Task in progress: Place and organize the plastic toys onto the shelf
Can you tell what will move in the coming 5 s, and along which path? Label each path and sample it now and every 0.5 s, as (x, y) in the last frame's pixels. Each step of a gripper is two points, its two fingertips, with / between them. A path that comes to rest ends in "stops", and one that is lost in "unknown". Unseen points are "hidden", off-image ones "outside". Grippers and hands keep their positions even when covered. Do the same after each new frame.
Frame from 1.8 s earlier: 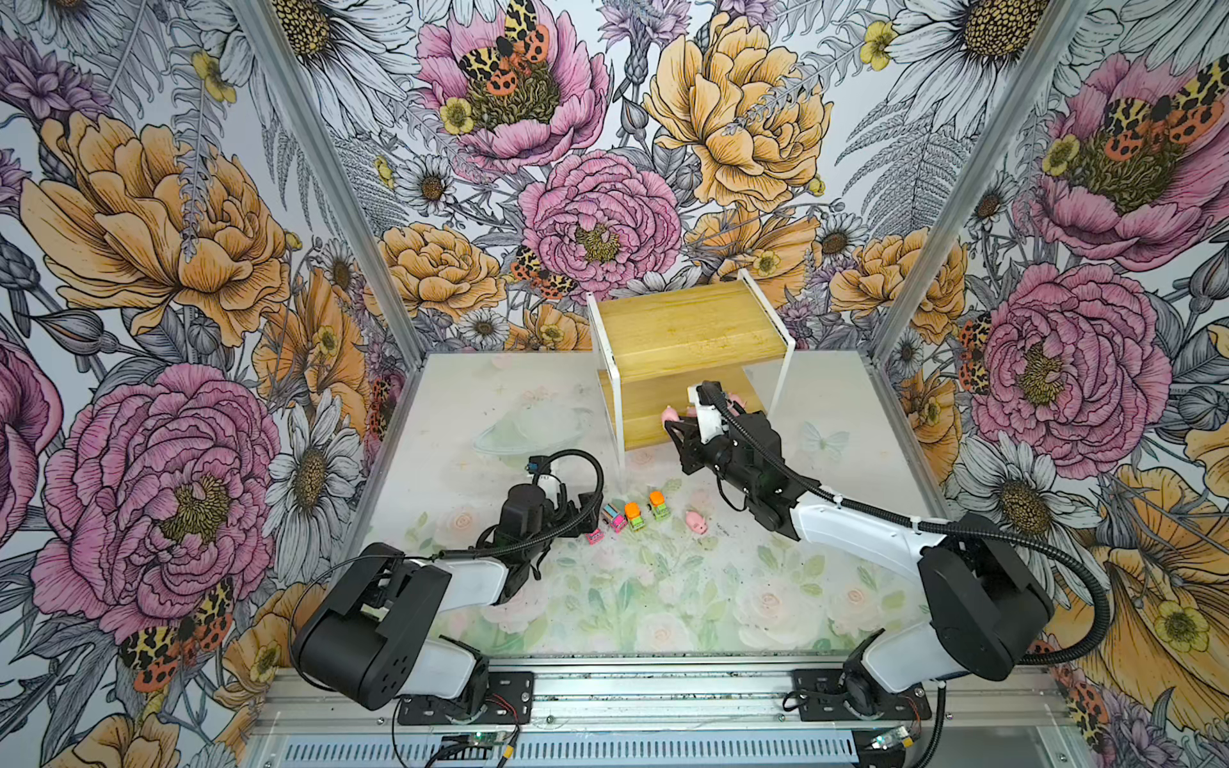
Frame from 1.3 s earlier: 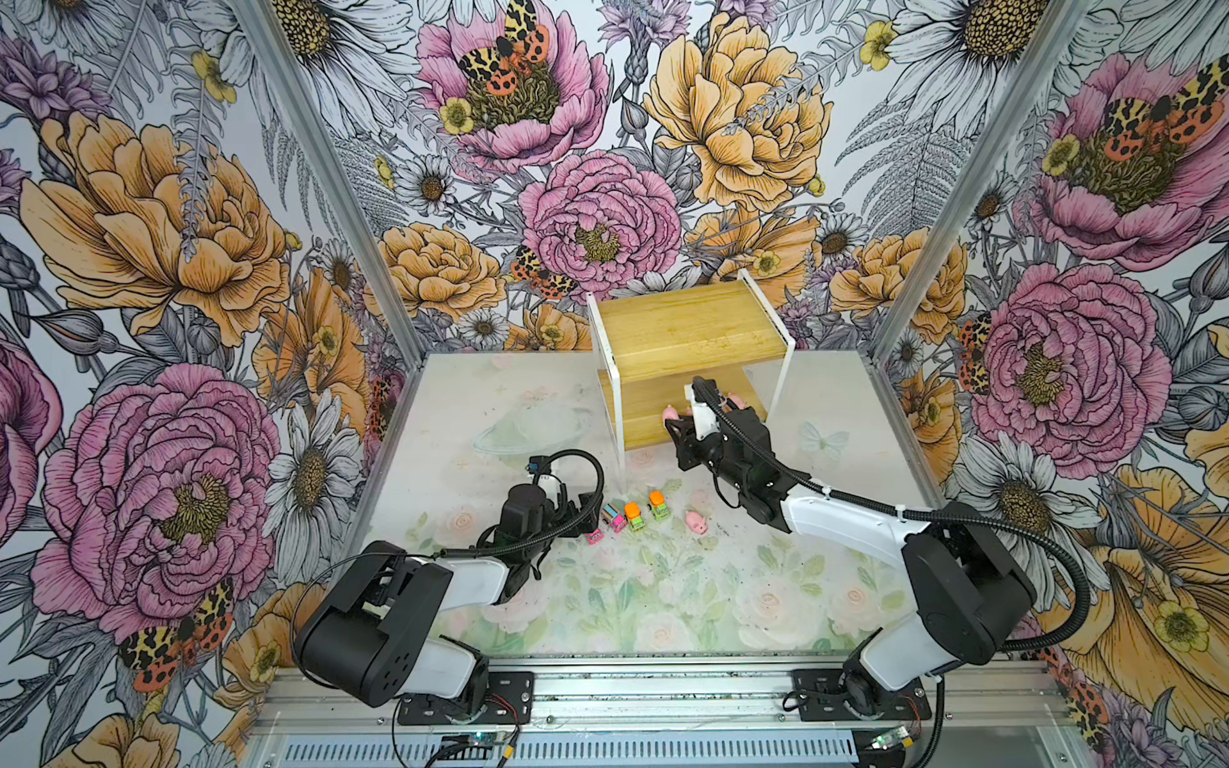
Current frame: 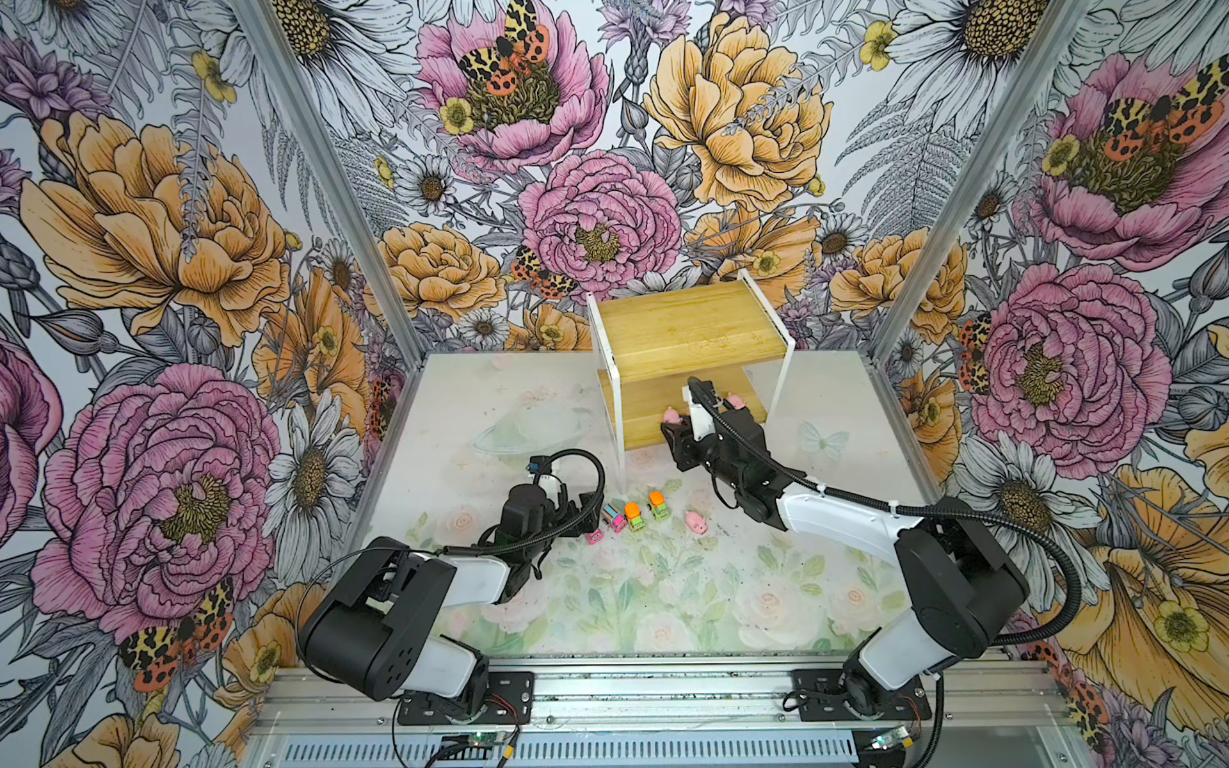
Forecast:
pink toy pig: (695, 520) (695, 520) (695, 520) (695, 520) (695, 520) (695, 520) (695, 520) (695, 517) (695, 491) (669, 452) (643, 434)
robot's right gripper: (662, 425)/(679, 419) (668, 428)/(689, 420) (693, 502)/(710, 493) (699, 530)/(719, 520) (697, 538)/(716, 529) (693, 532)/(711, 524) (691, 528)/(705, 521) (692, 524)/(701, 520) (693, 501)/(702, 497) (662, 452)/(671, 449) (637, 438)/(647, 436)

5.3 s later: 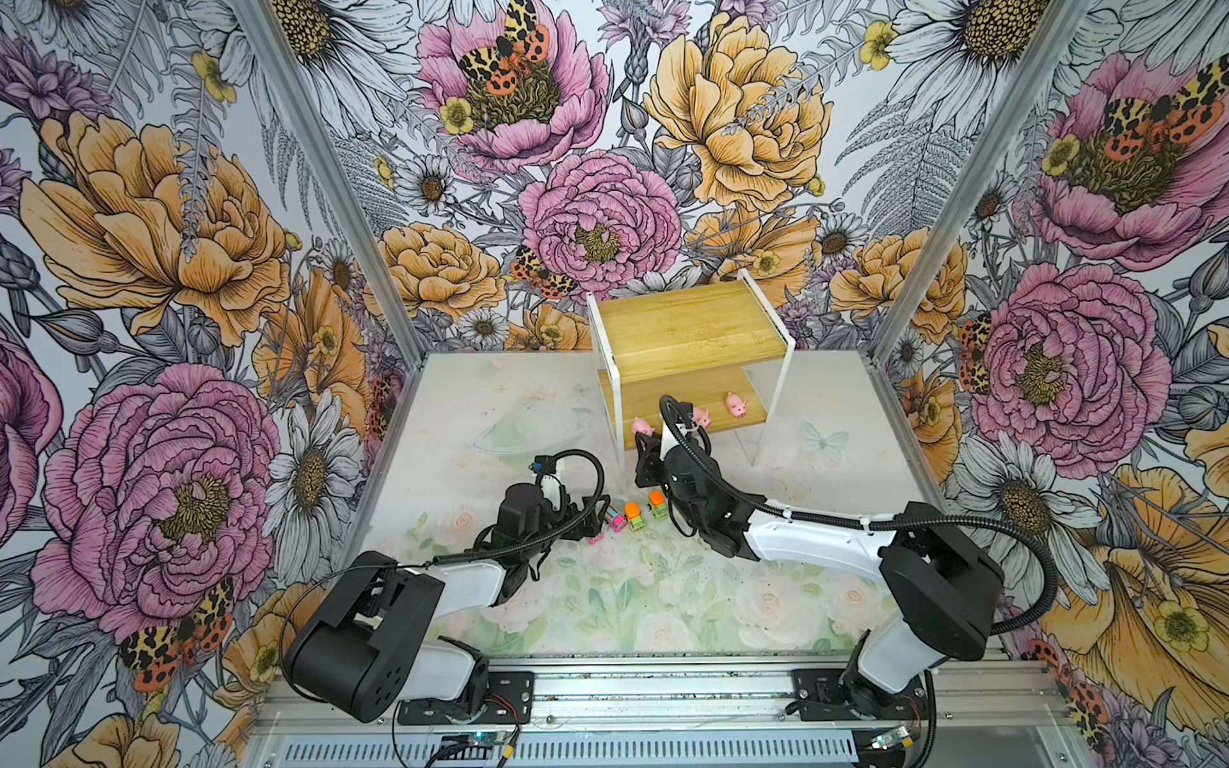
robot's right gripper: (637, 436)/(647, 435) (634, 432)/(643, 432) (633, 434)/(643, 434) (631, 432)/(643, 433) (629, 432)/(647, 433) (629, 440)/(649, 440) (626, 478)/(645, 469) (662, 506)/(680, 497) (712, 507)/(730, 503) (698, 524)/(719, 517) (664, 510)/(684, 502)

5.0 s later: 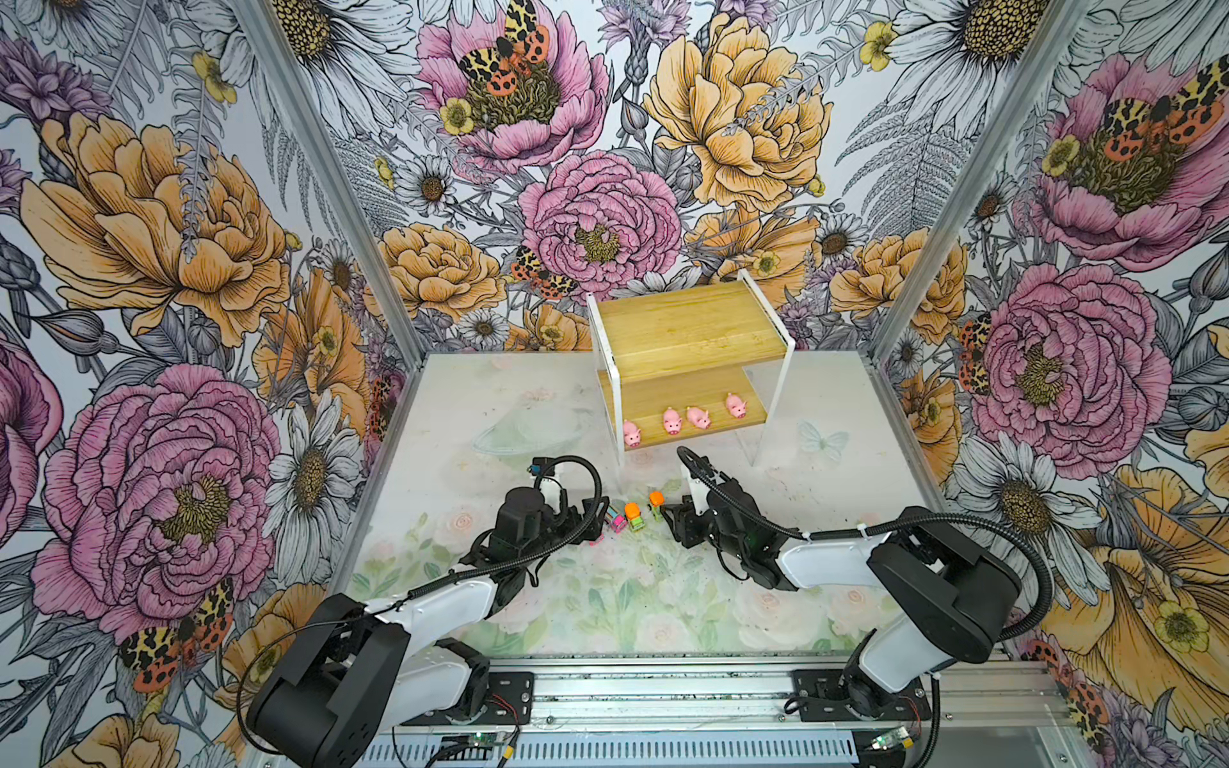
orange and green toy truck: (659, 505) (659, 505) (659, 505) (669, 505) (700, 455) (745, 324) (773, 297) (754, 314) (747, 324) stops
robot's right gripper: (662, 508)/(683, 500) (650, 503)/(669, 496) (649, 509)/(664, 504) (659, 511)/(670, 507) (690, 469)/(702, 465) (732, 325)/(747, 322) (762, 301)/(777, 300) (745, 319)/(758, 318) (736, 332)/(749, 330) stops

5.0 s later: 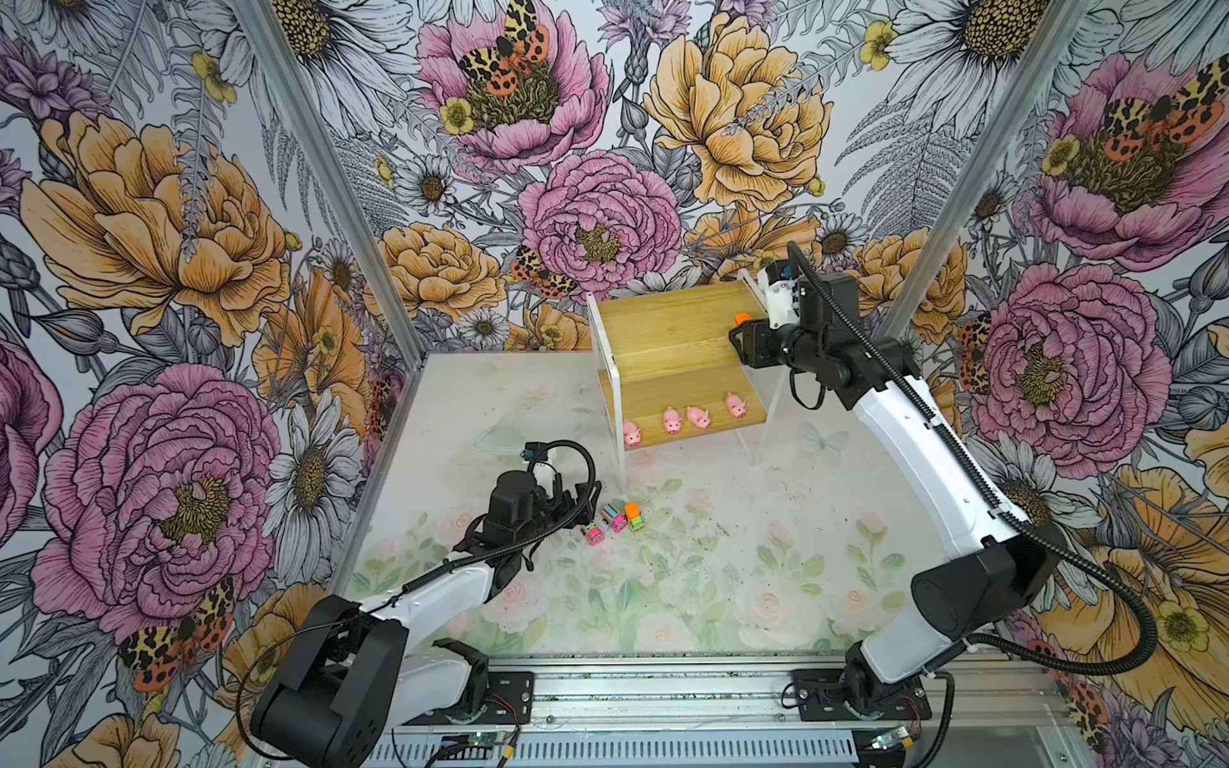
robot's right gripper: (732, 334)/(758, 331) (738, 328)/(776, 321) (743, 379)/(779, 369) (696, 527)/(723, 513) (661, 535)/(688, 521) (638, 527)/(663, 513) (630, 528)/(654, 514) (631, 524)/(653, 511) stops

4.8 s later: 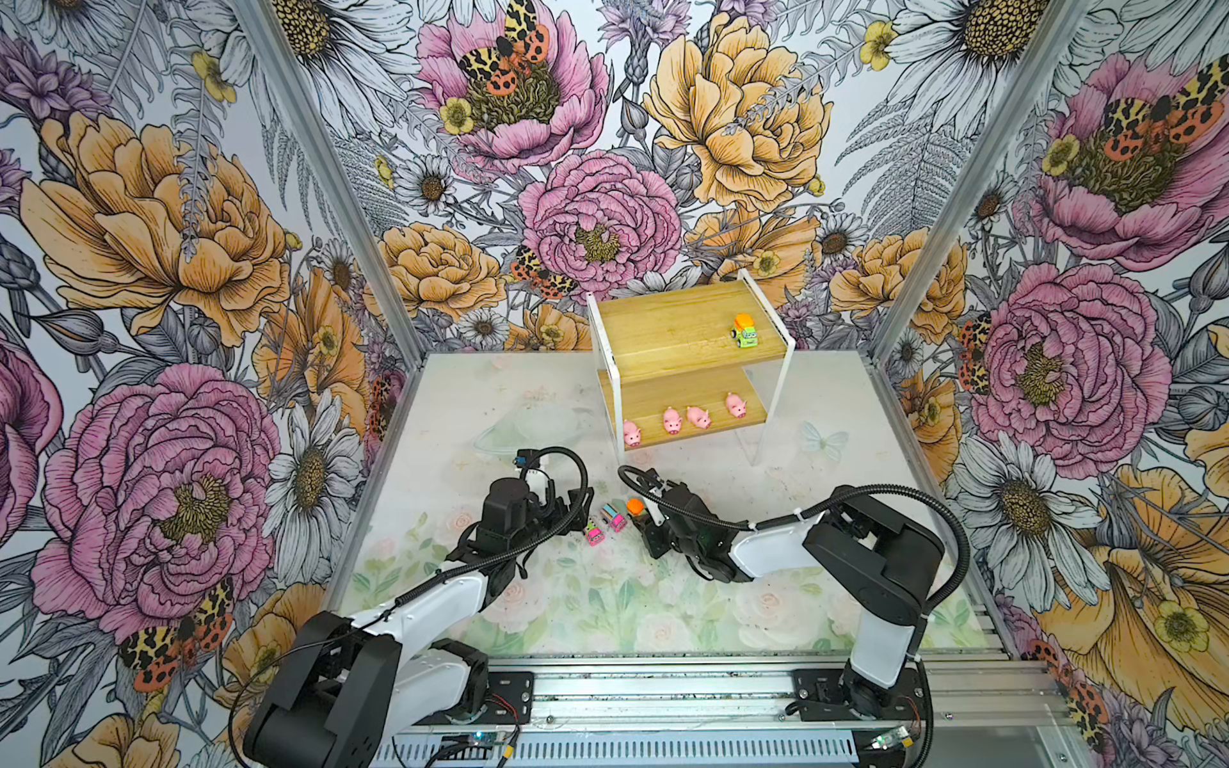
orange and green toy truck: (639, 513) (656, 505) (680, 469) (698, 379) (722, 303) (714, 323) (708, 330) (702, 338) stops
robot's right gripper: (635, 520)/(645, 513) (649, 513)/(660, 505) (674, 480)/(686, 473) (694, 373)/(710, 367) (711, 312)/(728, 311) (705, 331)/(721, 330) (699, 347)/(715, 346) (694, 348)/(718, 346) (698, 351)/(733, 347) (695, 449)/(727, 436) (660, 541)/(686, 524)

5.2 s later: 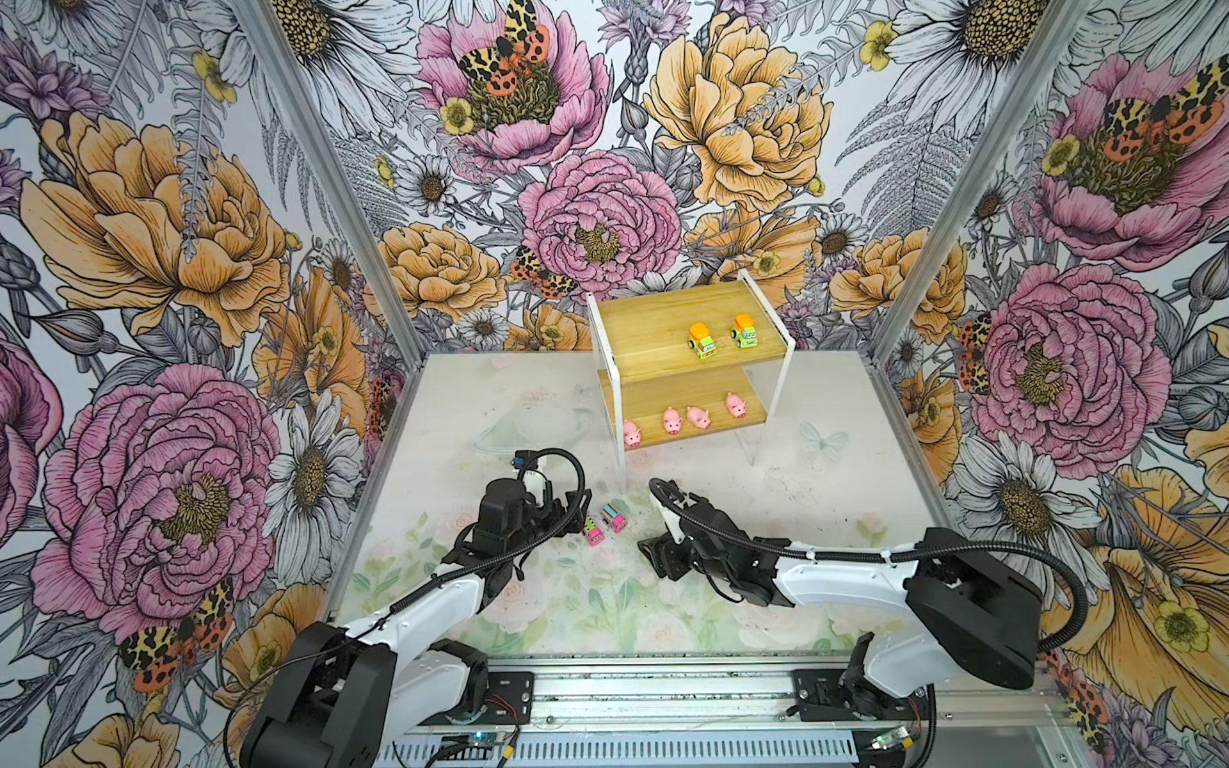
pink and teal toy truck: (614, 516) (614, 516) (614, 516) (614, 516) (616, 515) (633, 489) (662, 381) (675, 324) (668, 329) stops
robot's right gripper: (639, 544)/(666, 527) (613, 530)/(638, 512) (611, 526)/(635, 510) (606, 520)/(628, 506) (610, 517)/(621, 509) (625, 501)/(636, 495) (657, 380)/(672, 376) (664, 325)/(680, 323) (661, 331)/(676, 329) stops

